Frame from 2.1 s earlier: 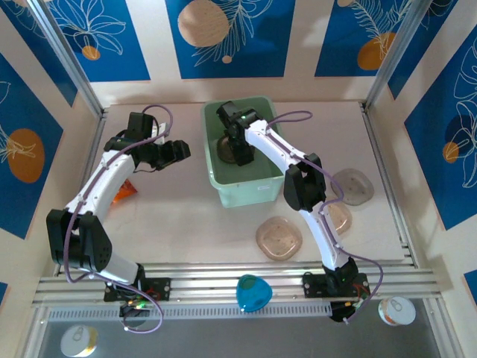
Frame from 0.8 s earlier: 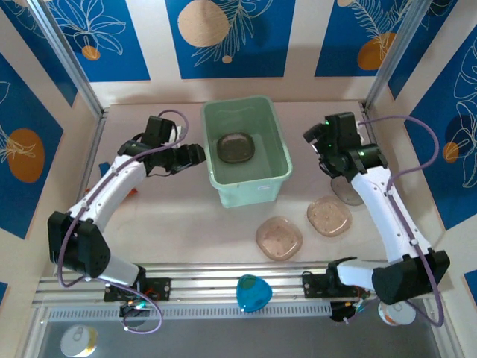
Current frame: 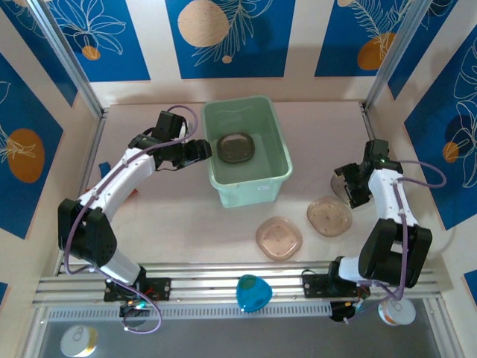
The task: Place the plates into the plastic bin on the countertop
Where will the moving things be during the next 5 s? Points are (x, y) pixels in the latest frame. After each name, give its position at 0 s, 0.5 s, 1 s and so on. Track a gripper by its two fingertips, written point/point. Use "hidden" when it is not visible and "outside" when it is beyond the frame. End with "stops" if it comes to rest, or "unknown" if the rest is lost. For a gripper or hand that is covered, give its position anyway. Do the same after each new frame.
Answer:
grey translucent plate: (352, 186) (352, 186) (352, 186) (352, 186) (352, 186) (353, 183) (351, 167) (346, 141) (315, 119) (280, 103) (265, 107)
robot's left gripper: (195, 160)/(210, 154) (196, 158)/(211, 153) (194, 155)/(209, 150) (193, 154)/(208, 149) (194, 155)/(208, 149) (193, 155)/(208, 149) (192, 153)/(207, 148) (193, 153)/(208, 147) (201, 157)/(216, 153) (207, 159)/(222, 155) (184, 148)/(200, 143)
robot's right gripper: (339, 178)/(349, 200) (357, 190)/(364, 209) (359, 196)/(366, 213) (357, 194)/(364, 208) (357, 196)/(361, 206) (359, 199)/(359, 200) (367, 191)/(367, 191) (360, 160)/(360, 161) (319, 127)/(319, 128) (290, 120)/(291, 120) (276, 125)/(277, 125)

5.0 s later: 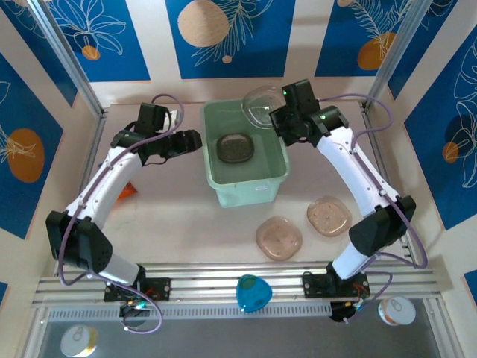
grey translucent plate: (265, 107) (240, 125) (236, 135) (233, 143) (235, 146) stops
robot's left gripper: (184, 148)/(199, 143) (175, 154)/(190, 148) (172, 152)/(187, 146) (173, 153)/(188, 147) (172, 153)/(188, 147) (172, 153)/(188, 147) (174, 155)/(188, 149) (176, 156)/(190, 150) (186, 160)/(200, 154) (189, 162)/(204, 156) (189, 162)/(204, 156)
robot's right gripper: (276, 125)/(276, 126) (253, 140)/(253, 141) (246, 147)/(247, 147) (239, 150)/(239, 151) (242, 154)/(243, 154) (238, 142)/(243, 156) (229, 119)/(240, 137) (264, 112)/(277, 130) (328, 150)/(339, 168) (328, 199)/(338, 214) (331, 217)/(339, 233)

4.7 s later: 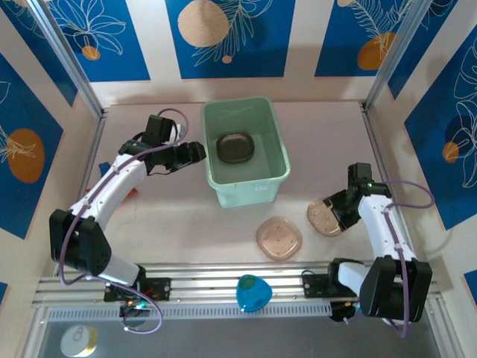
pink translucent plate: (329, 216) (329, 216) (329, 215) (326, 210) (323, 203) (322, 201) (323, 202) (323, 201) (326, 198) (334, 182) (327, 141)
robot's right gripper: (329, 208)/(338, 223) (331, 218)/(341, 236) (328, 217)/(339, 236) (321, 206)/(331, 224) (325, 198)/(333, 216) (328, 213)/(334, 227) (326, 216)/(330, 225) (328, 219)/(330, 223) (332, 214)/(333, 216) (341, 202)/(341, 202) (338, 161)/(338, 162)

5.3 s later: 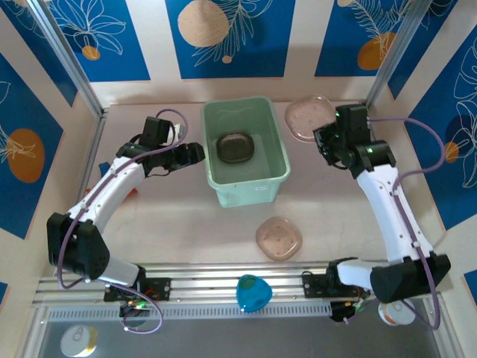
pink translucent plate: (311, 119) (262, 111) (240, 127) (234, 139) (235, 144) stops
robot's left gripper: (187, 161)/(202, 156) (192, 163)/(207, 158) (183, 152)/(198, 145) (176, 145)/(190, 138) (173, 147)/(187, 140) (172, 149)/(186, 141) (172, 149)/(186, 141) (171, 150)/(185, 143) (172, 154)/(186, 147) (180, 155)/(194, 148) (190, 158)/(204, 152)
robot's right gripper: (320, 138)/(320, 139) (272, 129)/(272, 129) (245, 144)/(245, 145) (239, 148)/(239, 149) (241, 155)/(241, 155) (242, 154)/(243, 155) (238, 150)/(241, 159) (234, 143)/(240, 158) (242, 117)/(258, 130) (277, 129)/(293, 138) (303, 167)/(319, 175)

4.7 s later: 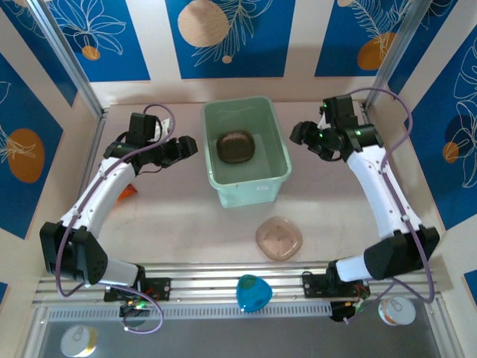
pink translucent plate: (279, 239) (279, 239) (279, 239) (279, 239) (287, 233) (286, 237) (285, 239) (285, 239) (285, 238) (285, 236) (285, 232)
robot's right gripper: (294, 137)/(311, 145) (302, 178)/(318, 187) (295, 204)/(311, 212) (282, 222)/(299, 228) (285, 223)/(302, 228) (287, 222)/(306, 227) (290, 218)/(309, 222) (286, 220)/(303, 224) (290, 223)/(303, 227) (294, 221)/(305, 225) (300, 223)/(307, 225)

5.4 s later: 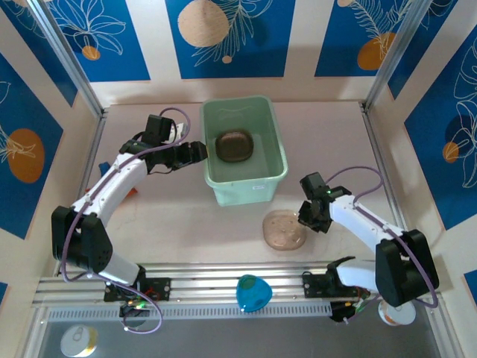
pink translucent plate: (285, 230) (285, 230) (285, 229) (288, 223) (287, 198) (273, 150) (259, 101) (237, 122) (233, 137) (233, 144) (234, 145)
robot's left gripper: (191, 161)/(206, 155) (191, 162)/(206, 156) (191, 162)/(206, 156) (191, 162)/(206, 156) (191, 162)/(206, 156) (194, 158)/(209, 154) (190, 147)/(204, 142) (179, 141)/(194, 136) (176, 144)/(191, 139) (176, 148)/(191, 143) (176, 148)/(190, 143)
robot's right gripper: (306, 222)/(311, 225) (301, 222)/(311, 227) (301, 227)/(308, 230) (303, 227)/(306, 229) (322, 221)/(323, 221) (351, 171)/(351, 172) (279, 114)/(280, 114) (253, 135)/(254, 135) (246, 144)/(246, 144) (244, 152)/(244, 152) (238, 139)/(243, 155)

